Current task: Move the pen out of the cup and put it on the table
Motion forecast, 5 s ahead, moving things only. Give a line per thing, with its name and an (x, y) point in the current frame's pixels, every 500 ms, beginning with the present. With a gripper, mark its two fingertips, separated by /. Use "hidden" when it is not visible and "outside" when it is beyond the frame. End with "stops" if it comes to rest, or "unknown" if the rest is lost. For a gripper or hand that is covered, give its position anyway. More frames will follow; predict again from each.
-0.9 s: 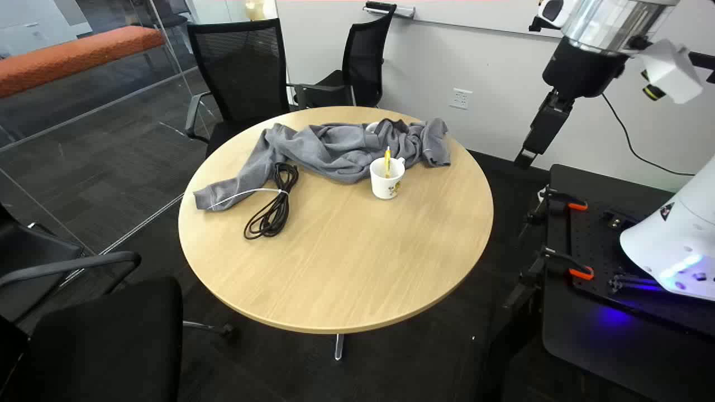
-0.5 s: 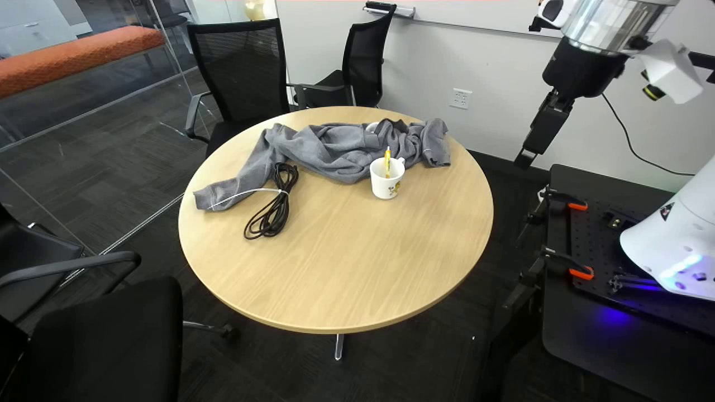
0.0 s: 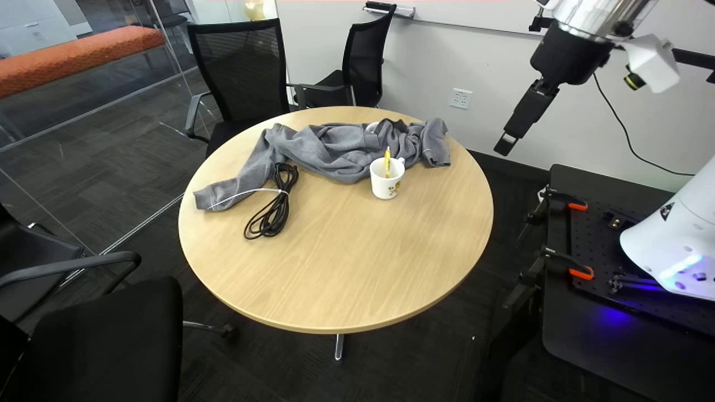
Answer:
gripper: (514, 130)/(500, 150) (466, 108)/(439, 116) (441, 96)/(407, 97) (438, 107)/(402, 107) (434, 121)/(399, 123) (419, 132)/(386, 132) (409, 143)/(377, 142) stops

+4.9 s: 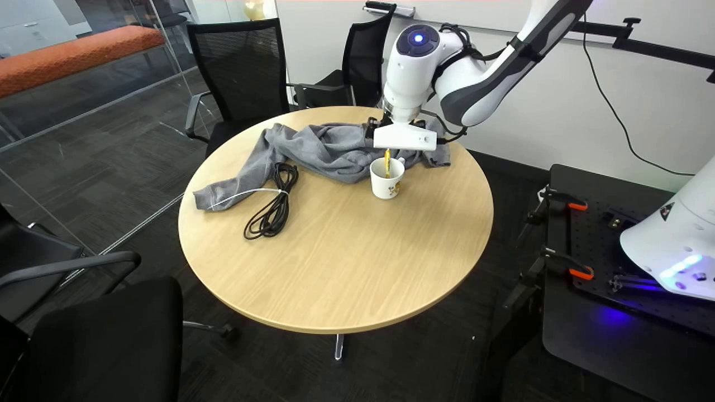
yellow pen: (388, 170) (388, 170) (391, 170) (392, 171) (388, 163) (383, 154) (389, 170) (399, 198) (401, 212) (400, 219) (400, 227)
gripper: (406, 145)/(376, 144) (407, 149)/(380, 148) (398, 153)/(388, 153) (393, 154)/(388, 154) (384, 139)/(379, 139) (382, 128)/(377, 128) (381, 145)/(376, 146) (384, 179)/(379, 182) (383, 190)/(379, 194) (380, 203)/(377, 207) (380, 210)/(376, 216)

